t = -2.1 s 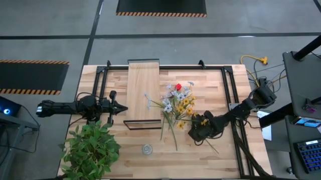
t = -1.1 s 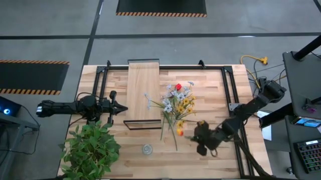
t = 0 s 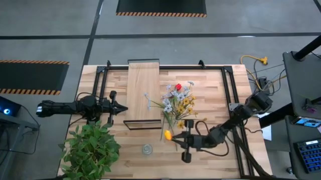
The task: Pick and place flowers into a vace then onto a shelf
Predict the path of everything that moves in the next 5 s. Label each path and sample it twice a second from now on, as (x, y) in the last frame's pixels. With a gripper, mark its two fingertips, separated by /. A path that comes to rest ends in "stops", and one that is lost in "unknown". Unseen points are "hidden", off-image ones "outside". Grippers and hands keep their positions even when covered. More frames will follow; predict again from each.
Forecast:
yellow tulip: (172, 139) (166, 120) (165, 115) (165, 112) (166, 112) (168, 110) (173, 105) (175, 104) (178, 103) (179, 108) (179, 113)
right gripper: (171, 139)/(171, 138) (164, 121)/(165, 120) (162, 116)/(163, 114) (162, 113)/(163, 111) (164, 113)/(165, 111) (166, 112)/(168, 110) (171, 106)/(172, 105) (174, 106)/(176, 105) (178, 106)/(180, 105) (178, 108)/(184, 105) (177, 111)/(188, 104)

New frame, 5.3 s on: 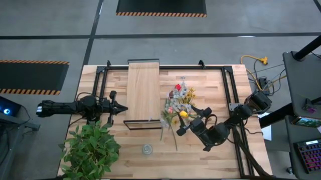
right gripper: (177, 112)/(190, 104) (176, 114)/(189, 104) (175, 116)/(188, 104) (170, 133)/(181, 117) (173, 148)/(179, 132) (182, 161)/(182, 144) (186, 156)/(186, 141) (187, 137)/(192, 124) (187, 123)/(194, 112) (184, 119)/(193, 109) (184, 118)/(192, 108)

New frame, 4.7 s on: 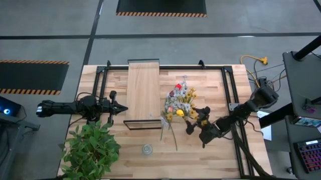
yellow tulip: (179, 116) (180, 114) (181, 113) (184, 106) (188, 92) (196, 81) (197, 79) (197, 79) stops
glass vase with blue and yellow flowers: (182, 105) (183, 104) (184, 103) (188, 96) (193, 84) (201, 75) (203, 74) (203, 75) stops
right gripper: (184, 118)/(192, 108) (184, 118)/(192, 109) (185, 116)/(191, 109) (187, 109)/(193, 104) (190, 97)/(197, 94) (196, 87)/(203, 86) (198, 86)/(205, 85) (196, 87)/(205, 86) (194, 89)/(205, 88) (194, 93)/(205, 90) (195, 96)/(205, 92)

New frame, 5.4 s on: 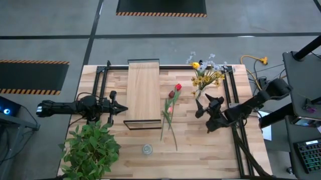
pink tulip: (171, 125) (171, 125) (171, 125) (171, 125) (171, 125) (171, 125) (171, 125) (171, 125) (171, 125) (175, 124) (178, 123)
dark purple tulip: (166, 113) (166, 113) (166, 113) (166, 113) (166, 113) (166, 113) (166, 113) (166, 113) (166, 114) (163, 119) (160, 123)
right gripper: (196, 99)/(205, 93) (194, 105)/(203, 99) (190, 119)/(196, 110) (180, 131)/(186, 122) (172, 136)/(179, 126) (169, 133)/(176, 124) (168, 130)/(174, 124) (169, 129)/(173, 126) (171, 128)/(172, 127) (175, 127)/(176, 126) (179, 126)/(180, 125)

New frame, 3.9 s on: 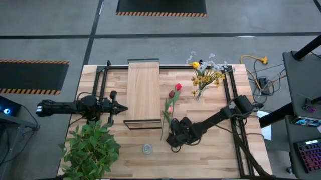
pink tulip: (171, 125) (174, 124) (177, 123) (178, 125) (169, 135) (156, 143) (148, 142) (140, 141) (138, 143) (136, 143) (142, 147)
dark purple tulip: (166, 113) (163, 118) (161, 122) (160, 125) stops
right gripper: (170, 128)/(172, 127) (174, 127)/(175, 126) (178, 126)/(179, 125) (180, 129)/(181, 127) (173, 138)/(173, 137) (159, 146)/(159, 145) (150, 145)/(150, 143) (140, 143)/(140, 142) (139, 145)/(139, 144) (138, 147)/(138, 145) (138, 150)/(138, 143)

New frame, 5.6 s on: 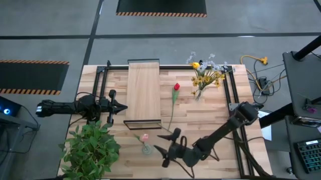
red tulip: (174, 104) (174, 104) (174, 104) (174, 104) (174, 104) (180, 109) (184, 119) (179, 131) (171, 142) (164, 152) (159, 145)
right gripper: (153, 145)/(157, 136) (165, 135)/(171, 127) (168, 121)/(176, 115) (169, 114)/(176, 110) (172, 109)/(174, 107) (178, 108)/(180, 107) (182, 118)/(184, 117) (178, 132)/(180, 131) (172, 144)/(173, 143) (165, 154)/(165, 152) (159, 147)/(159, 145)

